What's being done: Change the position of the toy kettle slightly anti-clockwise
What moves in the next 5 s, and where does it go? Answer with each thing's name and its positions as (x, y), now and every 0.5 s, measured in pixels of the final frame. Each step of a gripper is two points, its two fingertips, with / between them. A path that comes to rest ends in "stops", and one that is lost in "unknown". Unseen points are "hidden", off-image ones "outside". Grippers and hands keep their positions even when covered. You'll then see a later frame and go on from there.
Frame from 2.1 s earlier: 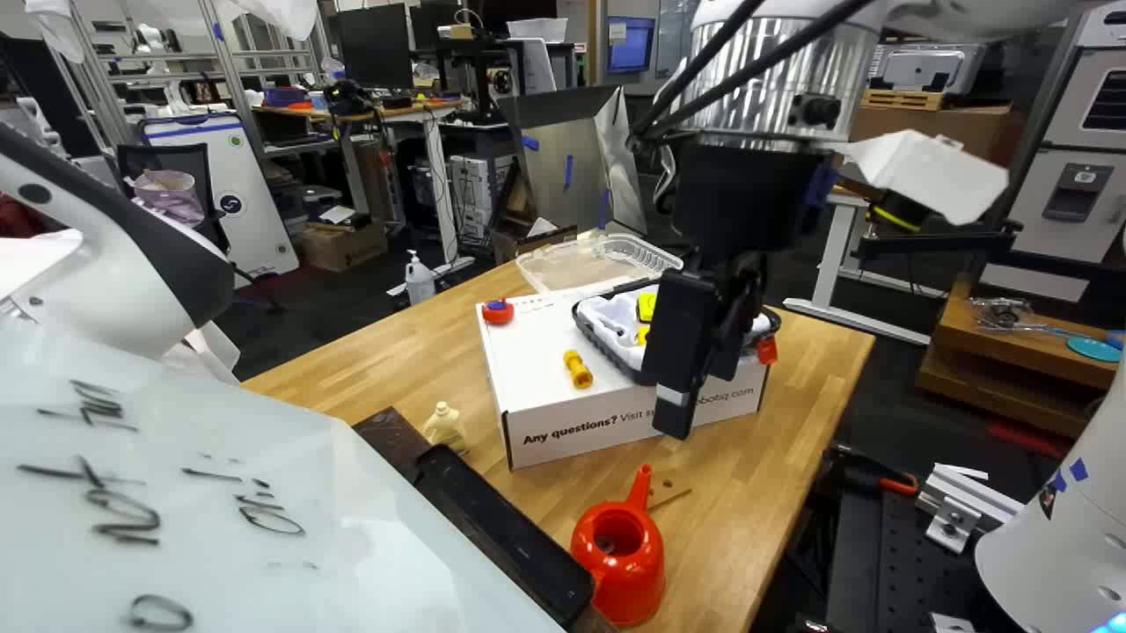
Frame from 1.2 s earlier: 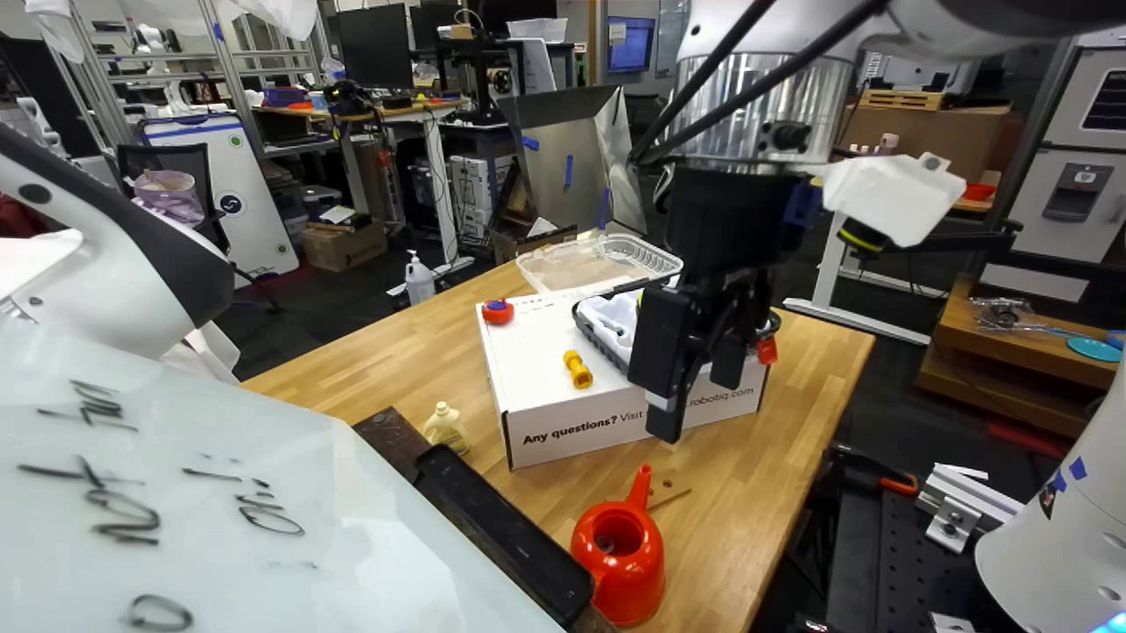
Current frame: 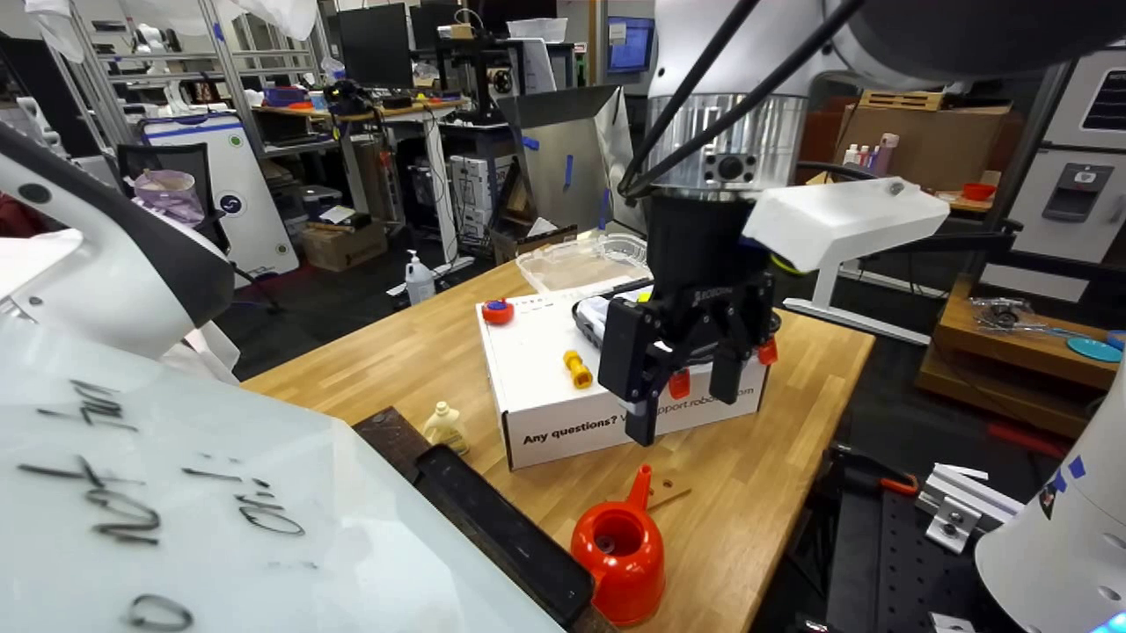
gripper: (714, 395)/(641, 433) (699, 413)/(613, 437) (680, 413)/(590, 430) (680, 415)/(590, 431) (672, 428)/(578, 430) (653, 429)/(563, 423) (653, 429)/(563, 422) (668, 457)/(581, 451) (660, 482)/(574, 475) (660, 482)/(574, 475) (671, 502)/(586, 495)

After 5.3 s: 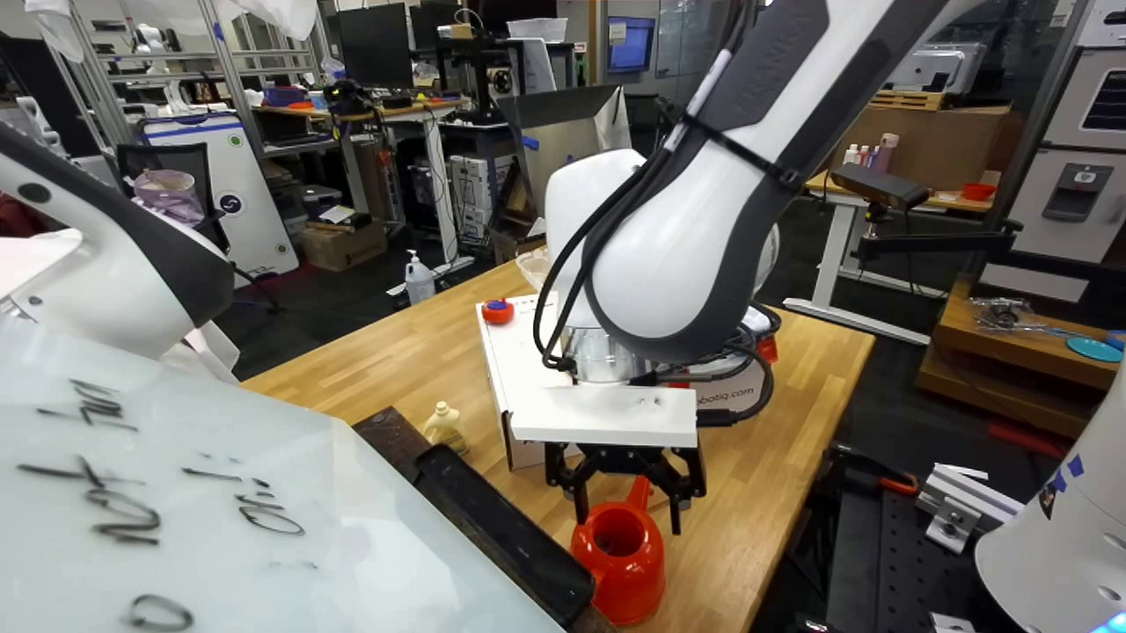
red toy kettle: (619, 556) (619, 556) (619, 556) (619, 556) (619, 556) (623, 553) (623, 546) (616, 540) (626, 546) (648, 567) (662, 573)
gripper: (670, 523)/(586, 516) (659, 552)/(572, 545) (650, 566)/(565, 559) (646, 576)/(562, 569) (638, 583)/(569, 576) (615, 591)/(590, 587) (608, 584)/(594, 582) (611, 581)/(596, 581) (653, 571)/(639, 576) (702, 579)/(690, 588) (711, 578)/(699, 587)

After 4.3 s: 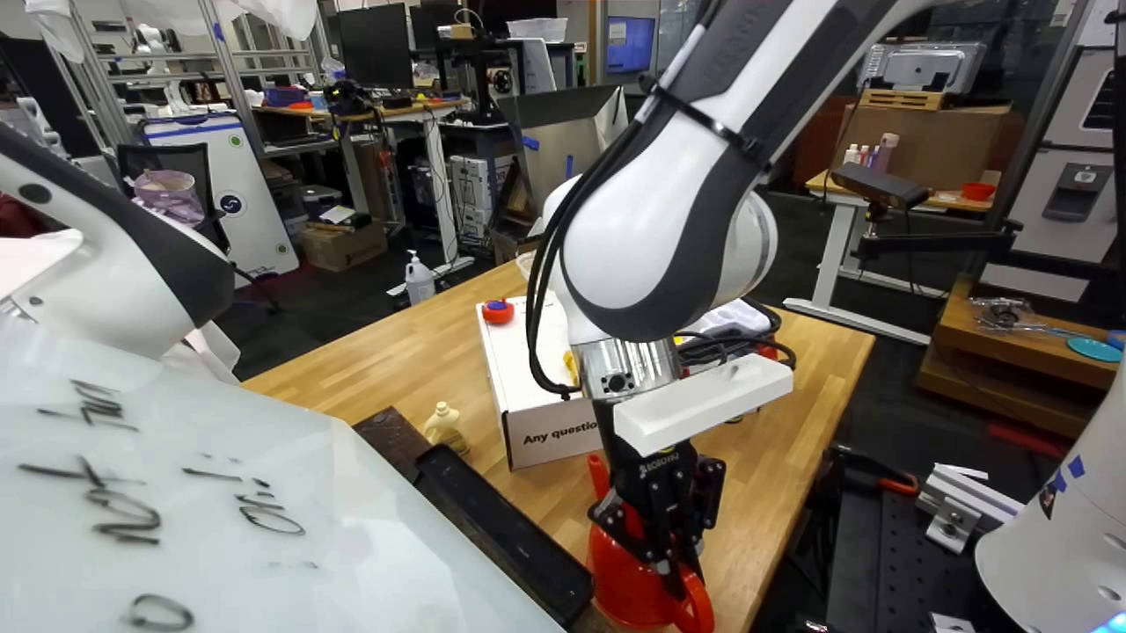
red toy kettle: (642, 564) (659, 571) (667, 576) (676, 580) (687, 583) (693, 584) (680, 571) (650, 555) (614, 543) (577, 530) (563, 525)
gripper: (689, 579)/(676, 588) (711, 578)/(699, 587) (711, 578)/(699, 588) (746, 579)/(739, 591) (753, 565)/(749, 579) (754, 566)/(750, 579) (744, 551)/(742, 563) (698, 527)/(697, 540) (654, 526)/(652, 537) (620, 511)/(617, 522) (600, 501)/(597, 511)

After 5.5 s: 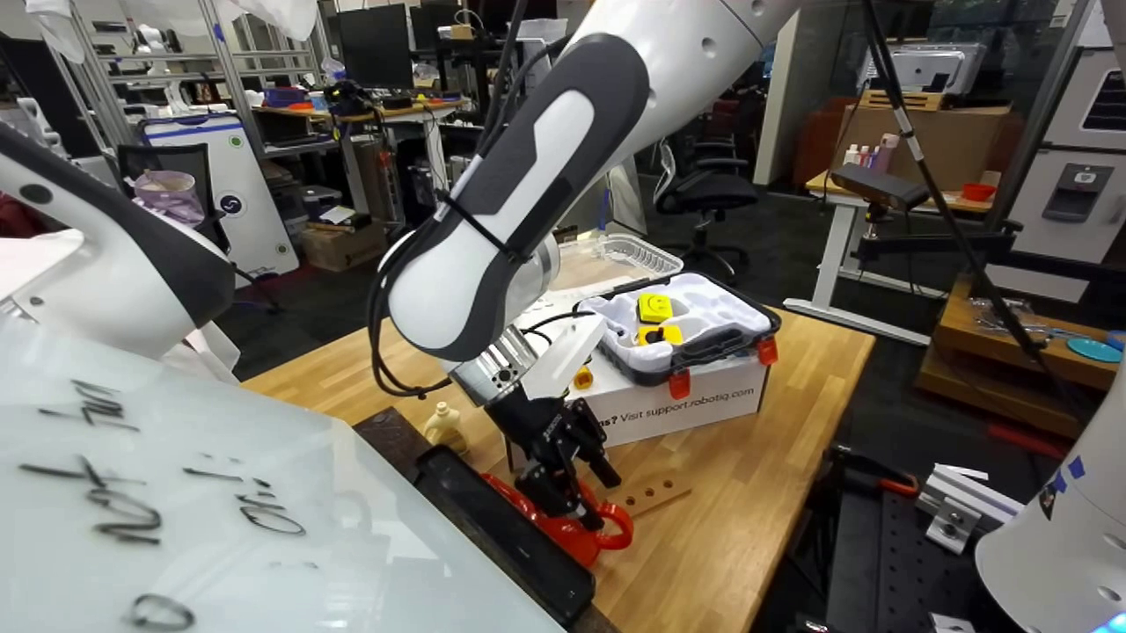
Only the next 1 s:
gripper: (612, 484)/(597, 522) (667, 488)/(640, 547) (788, 533)/(754, 596)

